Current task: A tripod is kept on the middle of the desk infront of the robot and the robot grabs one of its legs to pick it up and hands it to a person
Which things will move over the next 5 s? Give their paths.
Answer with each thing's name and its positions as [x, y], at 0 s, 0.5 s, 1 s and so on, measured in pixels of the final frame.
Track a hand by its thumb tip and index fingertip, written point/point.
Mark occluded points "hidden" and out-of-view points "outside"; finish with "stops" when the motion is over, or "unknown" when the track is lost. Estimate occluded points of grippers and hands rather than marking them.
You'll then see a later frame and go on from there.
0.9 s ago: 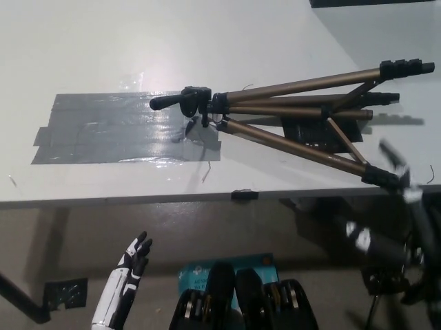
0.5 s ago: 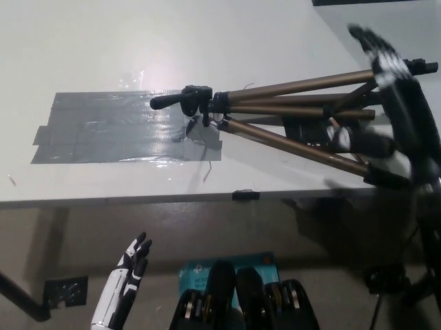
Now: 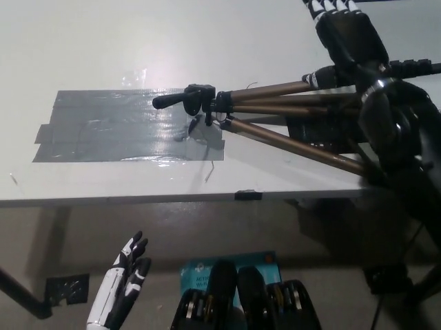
bronze and black tripod: [298, 113] [299, 110] [300, 109] [300, 109] [300, 109] [299, 105] [302, 100] [287, 76] [252, 31] [224, 40] [213, 24]
left robot hand: [148, 259]/[141, 232] [147, 253]/[139, 225] [152, 251]/[143, 222] [155, 249]/[145, 219] [155, 240]/[146, 212] [158, 238]/[147, 210] [156, 235]/[147, 208] [159, 230]/[150, 202] [158, 225]/[152, 197] [165, 234]/[155, 204] [164, 227]/[156, 198]
right robot hand: [303, 79]/[296, 0] [307, 81]/[293, 12] [306, 74]/[296, 5] [318, 93]/[309, 19] [328, 105]/[315, 22] [326, 100]/[311, 51] [329, 98]/[313, 46] [316, 77]/[301, 5] [296, 19]/[293, 0] [263, 30]/[255, 0] [259, 25]/[251, 0]

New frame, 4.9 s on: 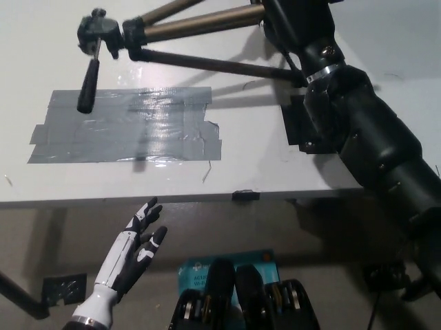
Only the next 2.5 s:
bronze and black tripod: [220, 30] [185, 0] hidden hidden hidden hidden
left robot hand: [164, 227]/[156, 198] [163, 228]/[156, 200] [154, 227]/[156, 202] [152, 229]/[156, 204] [152, 229]/[155, 204] [145, 227]/[148, 201]
right robot hand: [263, 21]/[253, 0] [247, 43]/[243, 0] [289, 99]/[282, 25] [347, 144]/[349, 79] [326, 221]/[336, 145] [294, 230]/[313, 181]

